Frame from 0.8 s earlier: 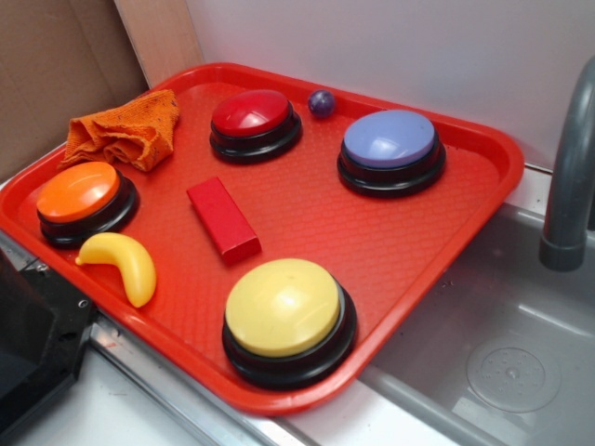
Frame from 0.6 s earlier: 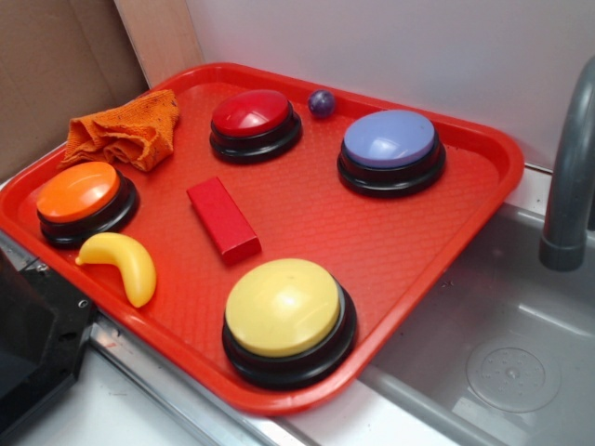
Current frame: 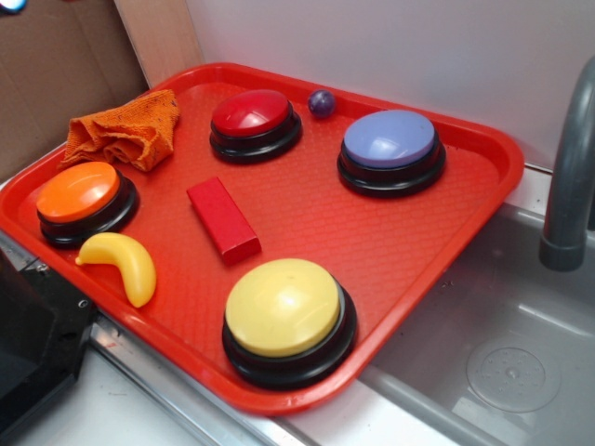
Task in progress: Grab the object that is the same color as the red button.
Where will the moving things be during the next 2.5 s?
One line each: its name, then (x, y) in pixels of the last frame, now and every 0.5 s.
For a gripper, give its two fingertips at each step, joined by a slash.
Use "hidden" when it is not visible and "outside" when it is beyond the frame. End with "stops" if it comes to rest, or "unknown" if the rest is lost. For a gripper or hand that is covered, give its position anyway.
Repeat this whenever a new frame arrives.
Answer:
red rectangular block: (223, 221) (223, 221) (223, 221) (224, 221) (230, 216) (226, 165)
robot's right gripper: outside (110, 65)/(187, 16) (176, 161)/(247, 119) (197, 230)/(268, 200) (218, 227)/(275, 197) (216, 183)/(264, 161)

